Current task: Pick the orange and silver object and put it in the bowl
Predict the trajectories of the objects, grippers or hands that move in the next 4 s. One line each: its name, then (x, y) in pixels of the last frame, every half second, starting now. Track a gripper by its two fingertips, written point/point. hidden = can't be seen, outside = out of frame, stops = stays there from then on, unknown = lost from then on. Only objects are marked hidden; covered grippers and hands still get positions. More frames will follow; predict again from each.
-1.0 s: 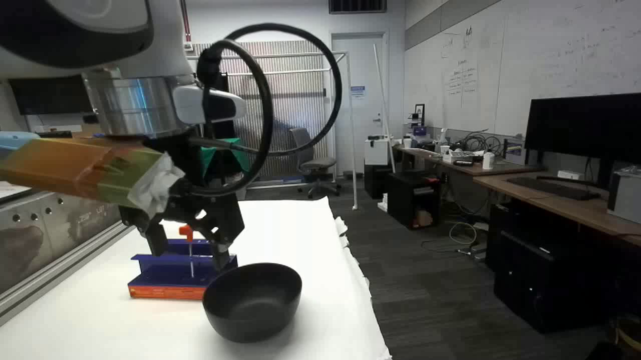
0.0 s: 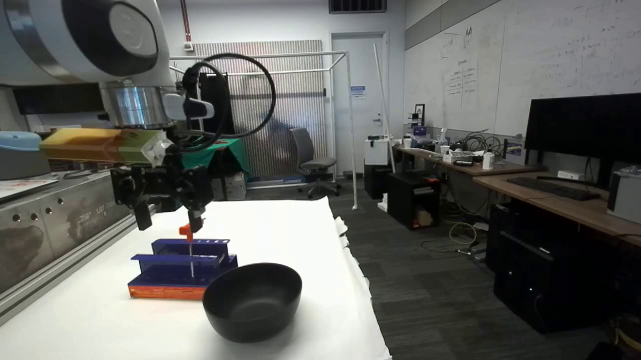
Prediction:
orange T-handle hex key: (191, 242) (191, 242) (190, 242) (196, 237) (217, 213) (241, 196) (272, 259) (274, 272) (263, 272)
gripper: (197, 230)/(149, 229) (207, 228)/(169, 228) (210, 235)/(185, 237) (201, 233)/(193, 234) (191, 186)/(183, 187) (242, 184)/(237, 187) (266, 269)/(260, 272) (254, 276)/(242, 279) (246, 236)/(232, 232)

